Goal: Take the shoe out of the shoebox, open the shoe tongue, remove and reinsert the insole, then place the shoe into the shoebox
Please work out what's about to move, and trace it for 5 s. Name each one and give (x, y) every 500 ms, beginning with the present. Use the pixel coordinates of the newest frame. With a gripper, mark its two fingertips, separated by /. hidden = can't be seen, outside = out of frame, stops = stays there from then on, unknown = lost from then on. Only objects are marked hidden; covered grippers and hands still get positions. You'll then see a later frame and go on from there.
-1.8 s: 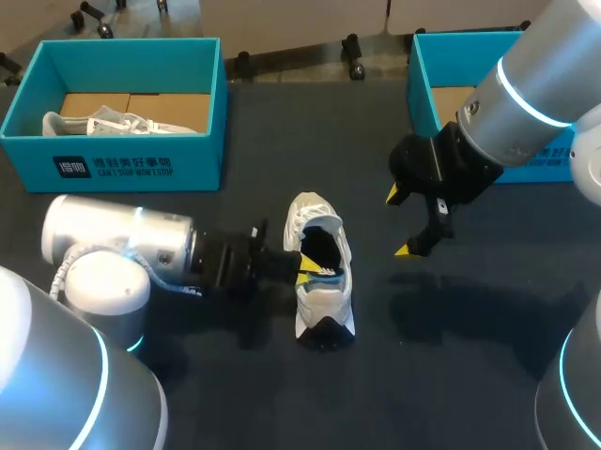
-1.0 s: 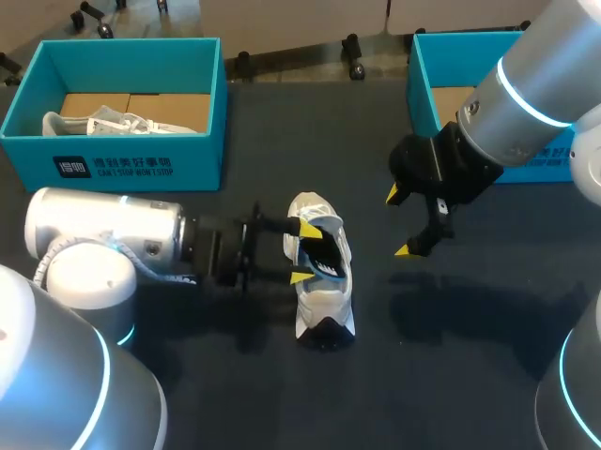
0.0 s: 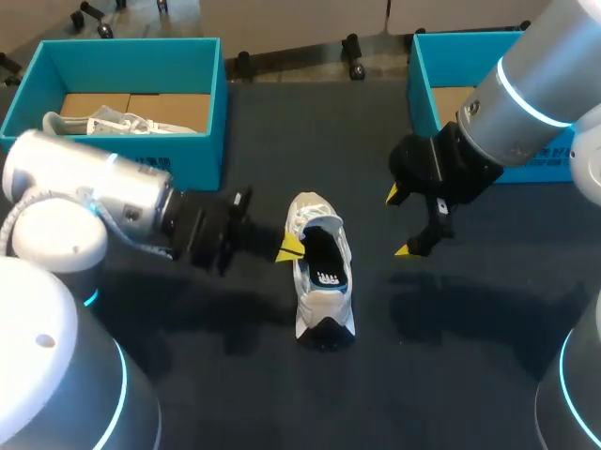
robot's left gripper: (303, 252)/(303, 253) (300, 243)/(300, 244) (301, 219)/(301, 220) (304, 208)/(303, 208) (302, 202)/(301, 203) (295, 199)/(294, 199) (297, 203)/(296, 203) (296, 225)/(295, 225) (304, 245)/(303, 245) (312, 255)/(311, 255) (318, 258)/(317, 258)
robot's right gripper: (402, 254)/(393, 207) (402, 254)/(393, 207) (402, 254)/(393, 207) (402, 254)/(393, 207) (425, 244)/(418, 199) (472, 227)/(462, 183) (506, 208)/(493, 164) stops

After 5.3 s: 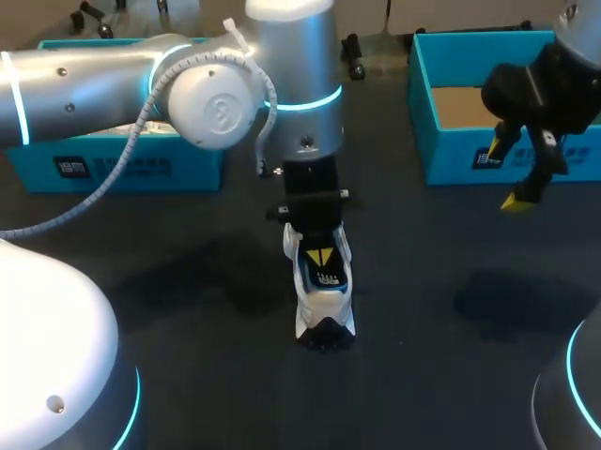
robot's left gripper: (321, 260)/(320, 260) (325, 269)/(324, 269) (317, 279)/(316, 279) (323, 277)/(322, 277) (320, 292)/(319, 292) (320, 287)/(319, 288) (320, 302)/(319, 302) (321, 312)/(320, 312) (323, 310)/(322, 310) (322, 300)/(322, 300) (322, 283)/(322, 283)

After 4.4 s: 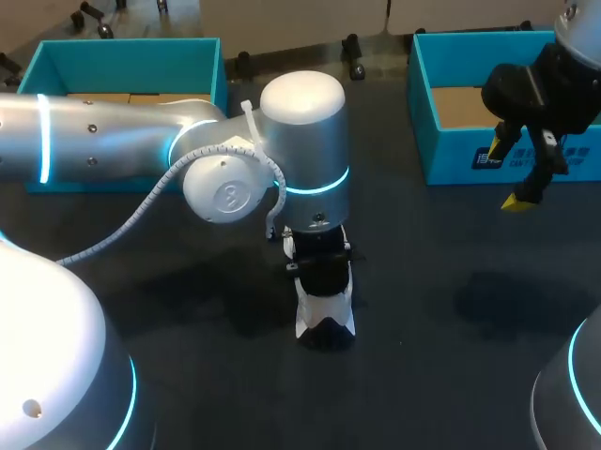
robot's left gripper: (323, 303)/(322, 303) (322, 287)/(321, 287) (329, 278)/(328, 279) (326, 297)/(325, 297) (326, 306)/(325, 306) (331, 270)/(330, 270) (322, 256)/(321, 256) (336, 255)/(305, 259) (346, 254)/(296, 261) (344, 242)/(293, 249) (346, 221)/(294, 229)

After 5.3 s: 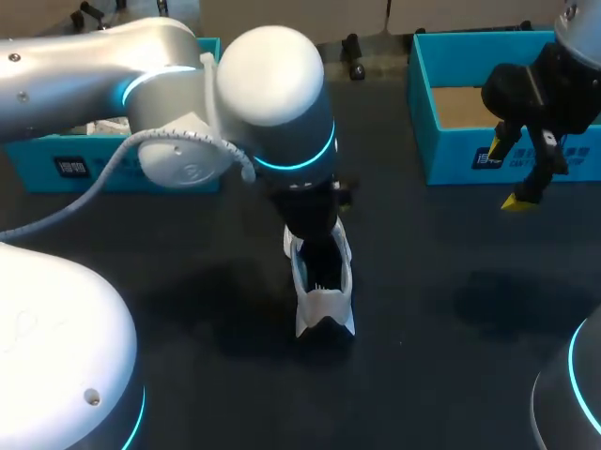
robot's left gripper: (338, 204)/(295, 211) (330, 212)/(304, 215) (322, 228)/(299, 227) (322, 232)/(304, 232) (321, 241)/(310, 242) (325, 240)/(315, 242) (325, 249)/(311, 255) (337, 235)/(292, 257) (334, 227)/(296, 260) (305, 231)/(288, 277) (307, 267)/(299, 319)

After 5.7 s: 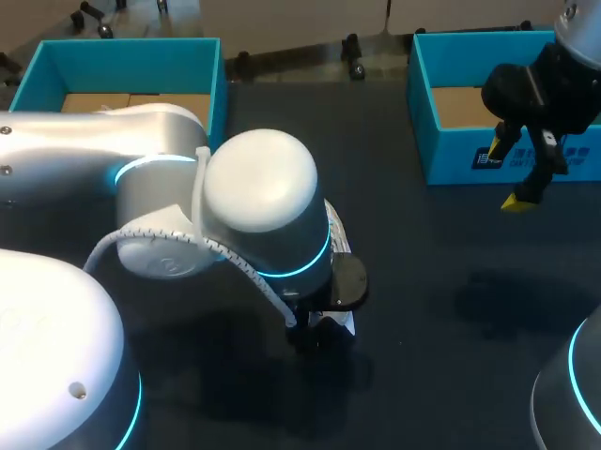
white sneaker with black sole: (320, 271) (320, 271) (320, 271) (320, 269) (316, 257) (311, 241) (306, 222) (305, 193) (304, 163) (303, 156) (289, 143)
robot's left gripper: (314, 288)/(312, 341) (325, 290)/(323, 341) (328, 293)/(326, 342) (328, 299)/(327, 338) (321, 315)/(321, 332) (314, 313)/(314, 322) (314, 279)/(315, 287) (315, 238)/(316, 247) (310, 215)/(310, 224) (309, 215)/(309, 224) (289, 197)/(289, 206)

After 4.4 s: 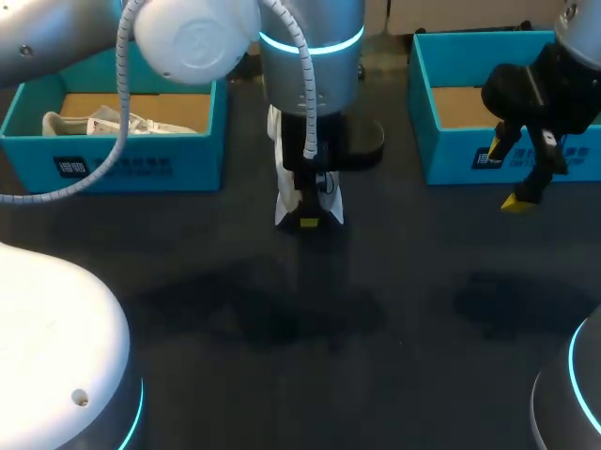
white sneaker with black sole: (304, 157) (297, 150) (256, 115) (216, 91) (185, 73) (160, 65) (143, 57) (108, 35) (92, 20) (77, 15) (70, 13)
robot's left gripper: (309, 215)/(309, 224) (299, 205)/(299, 214) (251, 172)/(250, 180) (209, 143)/(208, 151) (158, 119)/(155, 126) (124, 112)/(121, 119) (118, 110)/(115, 117) (83, 82)/(81, 88) (67, 63)/(64, 68) (44, 60)/(41, 66) (46, 59)/(43, 65)

